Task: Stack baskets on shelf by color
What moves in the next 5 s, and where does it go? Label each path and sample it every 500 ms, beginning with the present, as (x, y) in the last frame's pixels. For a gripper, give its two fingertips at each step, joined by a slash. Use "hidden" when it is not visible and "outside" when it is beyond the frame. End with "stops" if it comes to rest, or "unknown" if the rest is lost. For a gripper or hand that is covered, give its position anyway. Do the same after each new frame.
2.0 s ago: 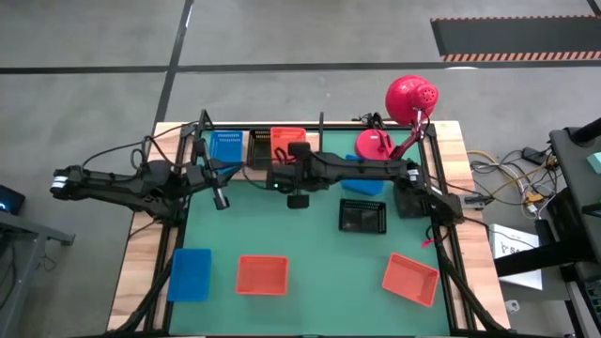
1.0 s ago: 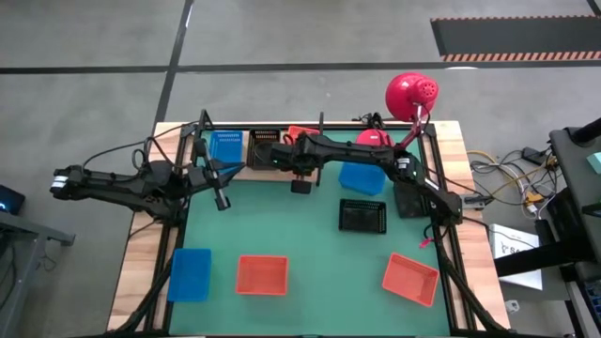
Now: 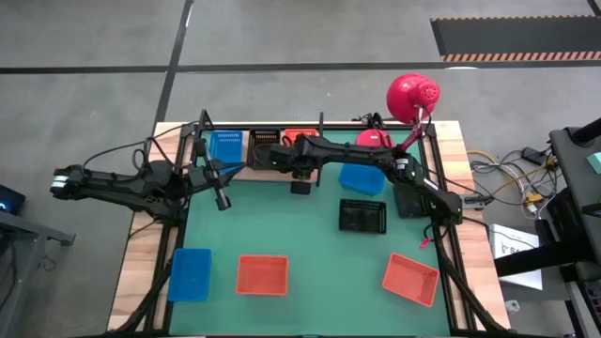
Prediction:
orange plastic basket: (262, 275) (262, 275) (262, 275) (262, 275) (262, 275) (262, 275) (262, 272) (261, 254) (259, 229) stops
robot's left gripper: (246, 163)/(246, 163) (259, 191)/(259, 191) (279, 216)/(279, 216) (285, 230)/(285, 230) (263, 270)/(263, 270) (264, 260)/(264, 262) (269, 252)/(267, 261) (260, 231)/(261, 232) (247, 216)/(249, 217) (243, 228)/(245, 238) (253, 242)/(250, 253)
robot's right gripper: (301, 168)/(301, 163) (300, 197)/(300, 189) (321, 231)/(320, 227) (330, 230)/(330, 228) stops

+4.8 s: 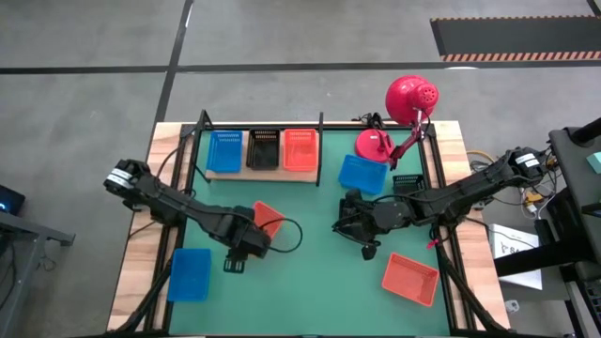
orange plastic basket: (257, 226) (257, 225) (257, 225) (273, 185) (289, 144) (294, 140) (297, 143) (298, 145) stops
robot's left gripper: (247, 240)/(245, 251) (256, 247)/(253, 256) (266, 243)/(266, 243) (289, 205)/(289, 205) (301, 156)/(301, 156) (305, 158)/(305, 158) (307, 161)/(307, 161) (307, 161)/(307, 161) (306, 157)/(307, 162) (309, 146)/(310, 154) (310, 137)/(313, 143)
robot's right gripper: (332, 230)/(332, 228) (333, 230)/(332, 228) (335, 230)/(334, 228) (343, 225)/(343, 224) (354, 219)/(353, 218) stops

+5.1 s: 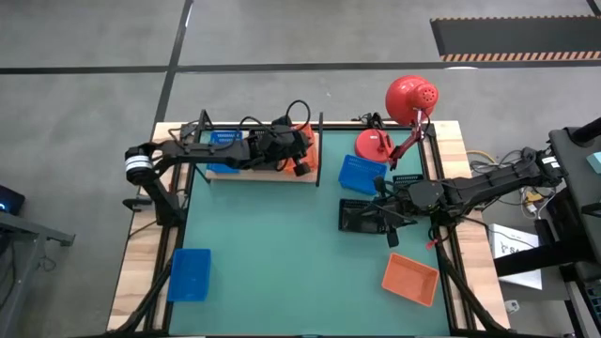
robot's left gripper: (310, 139)/(311, 142) (312, 141)/(312, 142) (313, 143)/(313, 143) (292, 168)/(292, 168) (293, 162)/(293, 162) (288, 163)/(288, 163) (285, 163)/(285, 163) (289, 179)/(289, 179) (279, 198)/(279, 198) (272, 193)/(272, 193) (271, 188)/(271, 188)
robot's right gripper: (354, 218)/(354, 216) (354, 218)/(353, 216) (354, 218)/(354, 216) (354, 218)/(353, 216) (354, 218)/(353, 216) (354, 217)/(353, 215) (353, 215)/(353, 213) (353, 215)/(353, 213) (346, 221)/(346, 219) (355, 231)/(355, 224) (329, 226)/(335, 219)

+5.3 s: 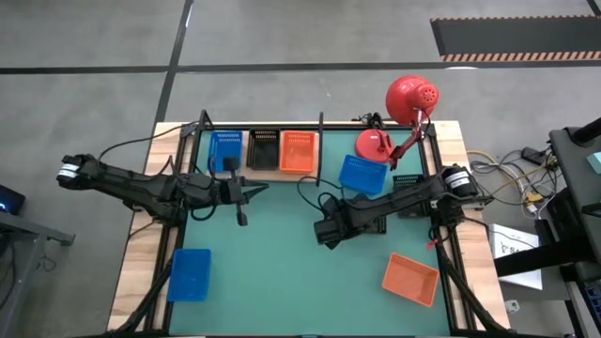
black plastic basket: (362, 217) (357, 214) (344, 208) (321, 216) (304, 226) (300, 228) (300, 228) (300, 228) (300, 229) (292, 228) (275, 207)
robot's left gripper: (269, 184)/(269, 184) (267, 178)/(267, 178) (267, 178)/(267, 178) (267, 179)/(267, 179) (276, 208)/(276, 208) (306, 256)/(306, 256) (311, 264)/(312, 273) (312, 244)/(314, 256) (307, 249)/(308, 256) (296, 259)/(296, 259) (263, 229)/(263, 229)
robot's right gripper: (338, 222)/(344, 216) (335, 222)/(342, 216) (327, 224)/(328, 223) (302, 252)/(302, 250) (313, 256)/(312, 246) (321, 247)/(318, 238) (337, 237)/(336, 231) (344, 232)/(343, 229) (343, 226)/(343, 224) stops

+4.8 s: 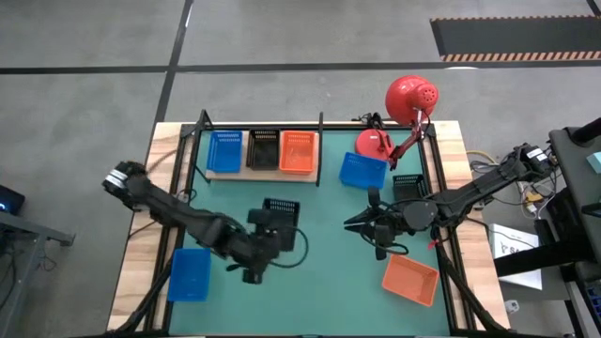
black plastic basket: (279, 224) (270, 182) (260, 140) (262, 144) (263, 147) stops
robot's left gripper: (275, 247)/(275, 247) (249, 193)/(249, 193) (259, 159)/(259, 159) (265, 161)/(265, 161) (266, 162)/(266, 162) (265, 156)/(265, 161) stops

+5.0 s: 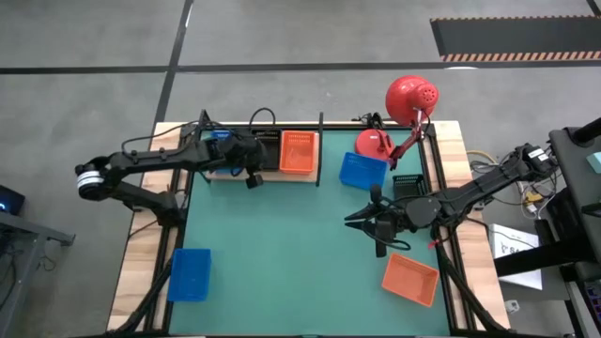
robot's left gripper: (266, 155)/(267, 160) (267, 166)/(268, 171) (266, 161)/(267, 166) (268, 185)/(268, 187) (265, 180)/(265, 181) (262, 175)/(262, 176) (284, 170)/(284, 171) (295, 164)/(295, 165) (297, 168)/(297, 169) (292, 170)/(292, 171) (298, 214)/(298, 215)
robot's right gripper: (345, 224)/(344, 221) (345, 224)/(344, 221) (344, 223)/(344, 220) (336, 225)/(336, 222) (331, 226)/(331, 223) (331, 227)/(331, 224) (335, 227)/(334, 224) (338, 227)/(338, 224) (340, 226)/(340, 223) (341, 227)/(341, 224) (340, 231)/(340, 228)

